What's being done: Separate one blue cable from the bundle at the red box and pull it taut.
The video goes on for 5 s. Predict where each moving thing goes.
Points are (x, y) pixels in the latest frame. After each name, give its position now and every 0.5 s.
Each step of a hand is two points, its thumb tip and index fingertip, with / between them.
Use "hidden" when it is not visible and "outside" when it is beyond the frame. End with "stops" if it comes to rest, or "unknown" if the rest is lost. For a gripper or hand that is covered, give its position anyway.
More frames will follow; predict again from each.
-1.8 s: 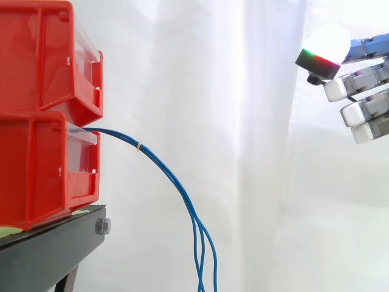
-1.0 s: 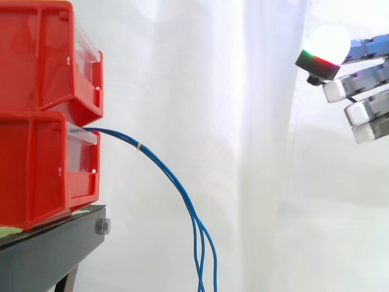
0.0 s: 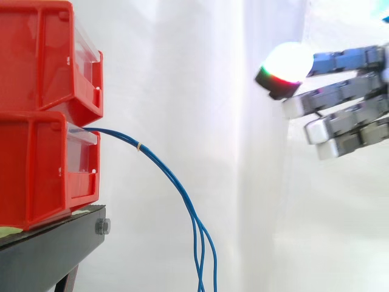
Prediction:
blue cable: (181, 186) (181, 186) (181, 186) (181, 186) (181, 186) (182, 186) (189, 183) (194, 181) (188, 184) (186, 185) (189, 184)
blue cable: (179, 187) (179, 187) (179, 187) (179, 187) (179, 187) (180, 187) (187, 182) (190, 180) (185, 184) stops
robot hand with glowing fingertips: (380, 11)/(291, 55) (306, 61)/(229, 109) (260, 107)/(186, 155) (232, 150)/(155, 194) (225, 155)/(153, 196) (221, 161)/(157, 196) (211, 153)/(152, 178) (206, 148)/(152, 168) (203, 161)/(151, 179) (197, 165)/(149, 182) (192, 159)/(150, 175)

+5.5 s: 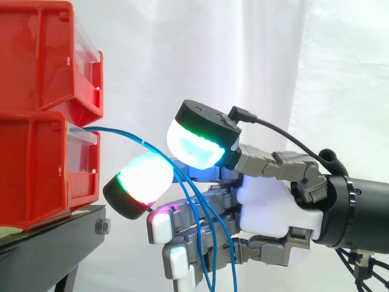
blue cable: (182, 185) (184, 184) (182, 185) (182, 185) (182, 185) (182, 185) (183, 185) (184, 185) (185, 184) (183, 185) (199, 182)
blue cable: (189, 182) (187, 183) (183, 185) (182, 186) (182, 186) (183, 186) (183, 185) (185, 185) (186, 184) (184, 186) (187, 173)
yellow twist tie: (143, 143) (144, 144) (143, 146) (142, 147) (142, 146) (143, 146) (143, 146) (143, 145) (142, 144) (144, 145) (149, 132)
robot hand with glowing fingertips: (187, 153)/(151, 167) (190, 140)/(151, 170) (176, 149)/(140, 173) (177, 141)/(135, 171) (176, 144)/(137, 165) (174, 151)/(142, 165) (175, 155)/(145, 165) (178, 155)/(146, 164) (181, 154)/(146, 163) (180, 161)/(147, 164) (192, 158)/(152, 149)

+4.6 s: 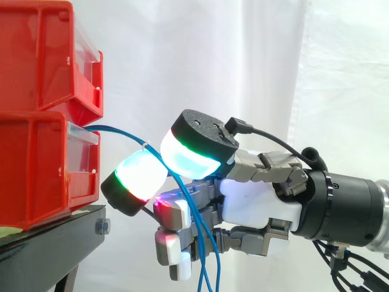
blue cable: (183, 186) (202, 181) (241, 165) (234, 168) (224, 170) (224, 169) (224, 170) (230, 170) (233, 170) (231, 169) (228, 168)
blue cable: (184, 185) (194, 173) (236, 141) (225, 148) (218, 159) (223, 161) (221, 162) (227, 161) (228, 156) (232, 157) (235, 158)
blue cable: (183, 186) (188, 170) (231, 138) (220, 145) (211, 154) (208, 157) (207, 156) (212, 156) (216, 153) (213, 155) (210, 158)
yellow twist tie: (145, 145) (150, 129) (161, 105) (166, 112) (173, 125) (174, 131) (181, 133) stops
robot hand with glowing fingertips: (180, 163)/(147, 164) (194, 157)/(153, 145) (208, 100)/(167, 121) (204, 115)/(170, 127) (217, 147)/(176, 141) (209, 125)/(175, 147) (211, 142)/(181, 147) (224, 153)/(183, 144) (204, 118)/(184, 144) (211, 121)/(181, 144) (218, 123)/(179, 145)

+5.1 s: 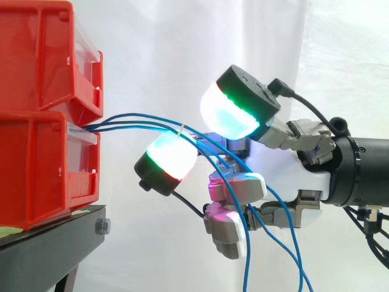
blue cable: (228, 168) (229, 168) (231, 167) (236, 167) (235, 166) (220, 169) (218, 170) (227, 165) stops
blue cable: (236, 158) (231, 158) (227, 158) (195, 173) (182, 189) (180, 190) (179, 191) stops
blue cable: (209, 159) (207, 160) (206, 162) (168, 188) (156, 197) (152, 198) stops
yellow twist tie: (181, 130) (181, 133) (181, 135) (168, 161) (159, 175) (157, 167) (156, 171) (154, 173) stops
robot hand with glowing fingertips: (219, 123)/(178, 145) (216, 130)/(180, 141) (212, 136)/(182, 138) (233, 147)/(182, 134) (217, 111)/(177, 140) (210, 107)/(167, 160) (210, 109)/(168, 165) (208, 102)/(174, 161) (205, 104)/(176, 161) (199, 120)/(178, 160) (197, 132)/(179, 163)

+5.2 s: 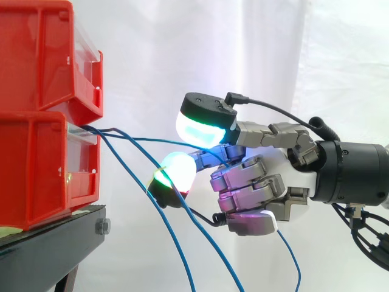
blue cable: (227, 165) (225, 159) (226, 160) (226, 154) (226, 150) (226, 151) (229, 156) (230, 158) (231, 154) (232, 152) (230, 151)
robot hand with glowing fingertips: (196, 137)/(179, 165) (190, 132)/(173, 153) (190, 132)/(173, 153) (192, 123)/(168, 139) (192, 119)/(165, 130) (193, 121)/(165, 126) (193, 123)/(166, 129) (193, 122)/(168, 132) (193, 119)/(172, 133) (194, 118)/(175, 133) (197, 121)/(176, 134)

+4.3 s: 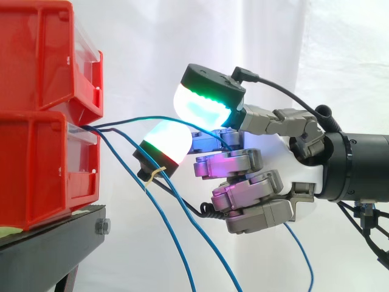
blue cable: (232, 152) (231, 151) (229, 150) (227, 155) (214, 175) (224, 174) (249, 167) (259, 163) (266, 160) (267, 164) (267, 164)
blue cable: (176, 192) (176, 192) (176, 192) (176, 192) (174, 193) (174, 193) (170, 194) (148, 196) (122, 198) (114, 198) (116, 198)
blue cable: (152, 198) (152, 198) (152, 198) (152, 198) (152, 198) (151, 198) (152, 198) (135, 200) (115, 203) (109, 203) (109, 203)
yellow twist tie: (153, 175) (153, 175) (153, 175) (153, 176) (154, 181) (154, 184) (159, 191) (142, 216) (120, 246) (113, 251) (113, 251)
robot hand with glowing fingertips: (193, 117)/(174, 133) (196, 120)/(175, 133) (198, 123)/(177, 134) (200, 132)/(180, 142) (211, 165)/(191, 174) (231, 170)/(211, 178) (266, 164)/(244, 174) (293, 164)/(271, 174) (318, 165)/(295, 174) (324, 170)/(301, 178) (324, 169)/(301, 178)

